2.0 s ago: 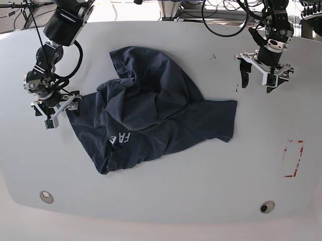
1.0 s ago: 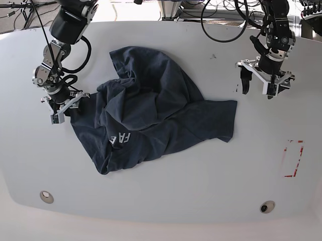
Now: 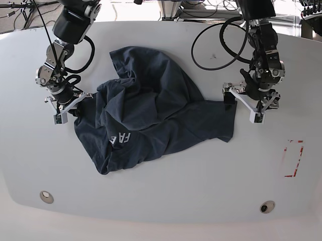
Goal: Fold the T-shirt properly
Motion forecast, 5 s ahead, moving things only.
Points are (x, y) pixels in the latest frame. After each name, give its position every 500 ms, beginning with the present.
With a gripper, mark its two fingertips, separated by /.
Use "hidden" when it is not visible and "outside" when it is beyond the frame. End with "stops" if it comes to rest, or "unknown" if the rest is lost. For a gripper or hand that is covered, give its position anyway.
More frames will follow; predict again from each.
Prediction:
navy T-shirt: (147, 111) (147, 111) (147, 111) (146, 110) (147, 110) (153, 115) (165, 136) (177, 161) (199, 203) (206, 219) (196, 209)
robot's left gripper: (255, 115)/(228, 113) (243, 115)/(218, 112) (221, 115)/(208, 112) (207, 113)/(206, 112) (229, 131)/(228, 130) (250, 160)/(249, 160) (281, 191)/(280, 192) (298, 226)/(297, 226) outside outside outside
robot's right gripper: (80, 114)/(79, 115) (80, 114)/(79, 114) (81, 115)/(79, 115) (77, 116)/(76, 116) (73, 127)/(72, 128) (70, 148)/(68, 149) (55, 173)/(53, 173) (58, 203)/(56, 204) outside outside outside

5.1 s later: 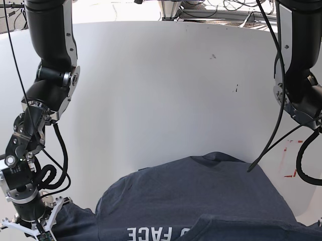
navy T-shirt: (194, 206) (185, 178) (186, 148) (189, 125) (191, 114) (193, 110) stops
robot's left gripper: outside outside (319, 143)/(318, 143) (306, 98)/(306, 98) (301, 74)/(300, 74) (300, 66)/(296, 67) (304, 69)/(291, 69) (298, 114)/(277, 114) (295, 140)/(275, 145) (279, 144)/(262, 150) (269, 148)/(252, 154)
robot's right gripper: outside (47, 197)/(45, 197) (55, 144)/(54, 145) (71, 113)/(70, 113) (77, 96)/(76, 96) (78, 90)/(77, 90) (78, 87)/(77, 87) (78, 88)/(77, 88) (80, 89)/(79, 90) (82, 92)/(80, 92) (82, 92)/(80, 92)

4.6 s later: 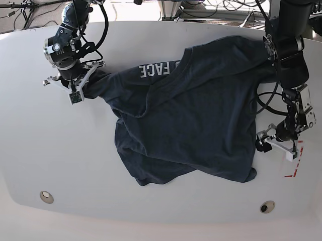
navy T-shirt: (194, 108) (194, 108) (194, 108) (196, 110) (199, 113) (204, 115) (201, 140) (203, 181) (200, 192) (197, 197) (194, 199)
robot's left gripper: (278, 145)/(261, 152) (263, 150)/(246, 156) (244, 153)/(237, 156) (244, 151)/(243, 151) (266, 157)/(265, 157) (285, 159)/(284, 159) (305, 173)/(304, 173) outside outside outside outside
robot's right gripper: (82, 92)/(81, 92) (82, 92)/(80, 92) (82, 92)/(81, 92) (83, 93)/(82, 93) (72, 100)/(71, 100) (61, 123)/(60, 123) (44, 161)/(42, 161) (33, 210)/(32, 210) outside stops

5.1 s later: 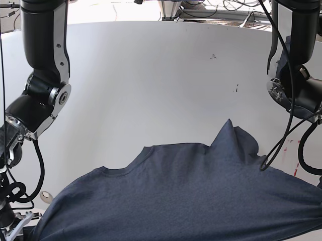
navy T-shirt: (194, 199) (184, 191) (184, 152) (188, 126) (193, 102) (196, 94) (196, 91) (196, 89) (196, 88) stops
robot's left gripper: outside outside (303, 166)/(302, 166) (295, 116)/(294, 117) (293, 87)/(292, 87) (294, 76)/(293, 76) (301, 70)/(285, 70) (294, 72)/(277, 69) (297, 81)/(281, 72) (300, 102)/(285, 94) (281, 141)/(266, 142)
robot's right gripper: outside (18, 229)/(17, 229) (31, 171)/(29, 172) (50, 118)/(49, 118) (60, 89)/(59, 89) (67, 78)/(66, 78) (69, 77)/(67, 77) (69, 78)/(67, 78) (68, 79)/(67, 79) (69, 82)/(68, 82) (69, 81)/(67, 82)

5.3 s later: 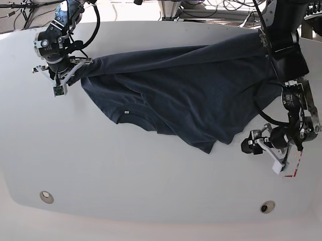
navy T-shirt: (197, 86) (197, 86) (197, 86) (198, 88) (201, 92) (206, 97) (210, 100) (210, 115) (197, 156) (181, 203) (178, 210)
robot's left gripper: (262, 152)/(247, 154) (236, 145)/(222, 147) (222, 142)/(208, 143) (215, 140)/(215, 140) (223, 152)/(223, 152) (238, 155)/(237, 155) (271, 156)/(271, 155) (285, 184)/(285, 184) (303, 229)/(302, 229) outside outside
robot's right gripper: (69, 82)/(67, 82) (68, 85)/(67, 85) (68, 88)/(66, 88) (68, 88)/(66, 88) (68, 88)/(66, 88) (67, 90)/(66, 91) (70, 95)/(69, 95) (58, 132)/(56, 132) (45, 183)/(43, 183) (25, 239)/(23, 239) outside

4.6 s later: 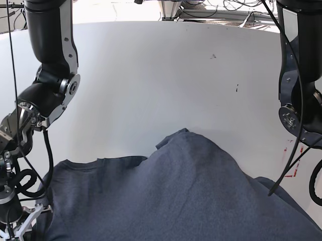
navy T-shirt: (179, 206) (177, 211) (176, 217) (178, 185) (169, 150) (168, 126) (169, 115) stops
robot's left gripper: outside outside outside outside (301, 181)/(301, 181) (302, 118)/(302, 117) (308, 72)/(307, 72) (306, 67)/(305, 67) (269, 78)/(261, 76) (250, 68)/(236, 65) (235, 72)/(222, 70)
robot's right gripper: outside outside outside (33, 227)/(32, 228) (42, 158)/(41, 158) (58, 108)/(57, 108) (66, 78)/(65, 78) (70, 71)/(68, 72) (71, 73)/(70, 73) stops

